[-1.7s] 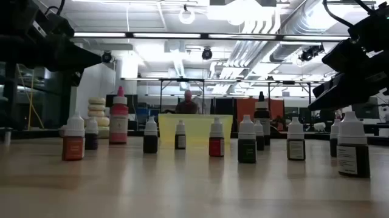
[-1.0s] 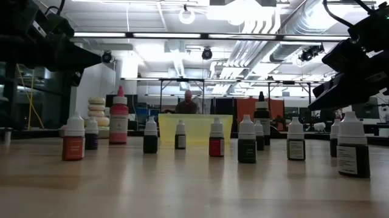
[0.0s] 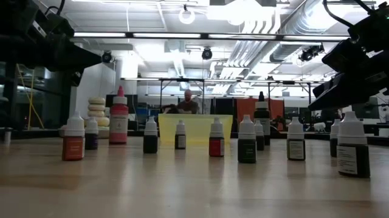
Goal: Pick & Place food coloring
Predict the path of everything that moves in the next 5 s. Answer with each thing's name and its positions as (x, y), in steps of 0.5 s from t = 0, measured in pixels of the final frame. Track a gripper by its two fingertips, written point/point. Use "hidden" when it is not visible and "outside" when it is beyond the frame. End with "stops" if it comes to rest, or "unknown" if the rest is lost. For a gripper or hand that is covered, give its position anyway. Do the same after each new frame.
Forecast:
left gripper: (101, 59)/(100, 61) (102, 59)/(100, 61) (102, 59)/(100, 62) (102, 59)/(100, 62) (103, 46)/(101, 49) (96, 12)/(99, 19) outside outside outside outside outside

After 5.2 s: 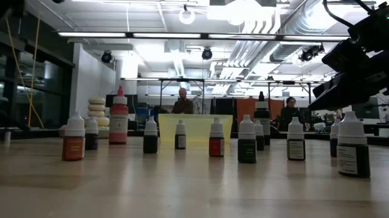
large purple food coloring bottle: hidden hidden hidden hidden hidden hidden hidden hidden hidden (44, 5) (106, 28)

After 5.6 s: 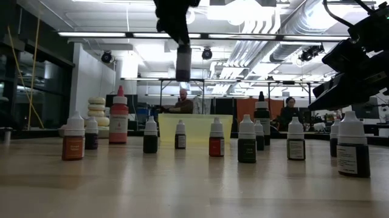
large purple food coloring bottle: (184, 57) (187, 79) (183, 103) (179, 117) (177, 122) stops
left gripper: (188, 44)/(181, 45) (190, 66)/(183, 68) (186, 89)/(179, 90) (182, 102)/(175, 102) (182, 109)/(173, 109) (189, 103)/(179, 103) (207, 72)/(196, 73) (228, 49)/(221, 53) (248, 59)/(244, 66) (253, 89)/(250, 91) (258, 100)/(255, 102)

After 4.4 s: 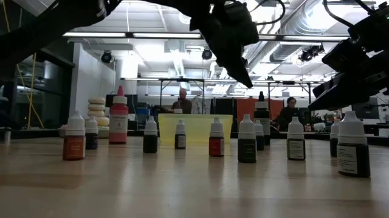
large dark green food coloring bottle: (262, 120) (262, 120) (262, 120) (262, 120) (262, 120) (263, 120) (261, 110) (254, 93) (236, 80) (215, 80) (204, 92)
left gripper: (252, 86)/(249, 88) (257, 98)/(254, 99) (263, 100)/(260, 101) (265, 105)/(259, 105) (265, 110)/(260, 110) (266, 111)/(261, 110) (264, 104)/(259, 103) (258, 89)/(251, 88) (240, 75)/(233, 75) (220, 74)/(212, 74) (208, 86)/(201, 86)

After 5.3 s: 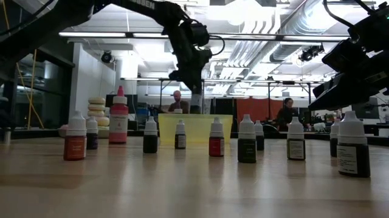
large dark green food coloring bottle: (197, 99) (198, 119) (196, 122) stops
left gripper: (201, 93)/(194, 93) (202, 111)/(195, 111) (201, 114)/(194, 114) (198, 115)/(191, 115) (197, 116)/(191, 116) (196, 116)/(190, 115) (196, 114)/(189, 114) (195, 111)/(189, 110) (196, 85)/(190, 84) (205, 32)/(199, 33) outside

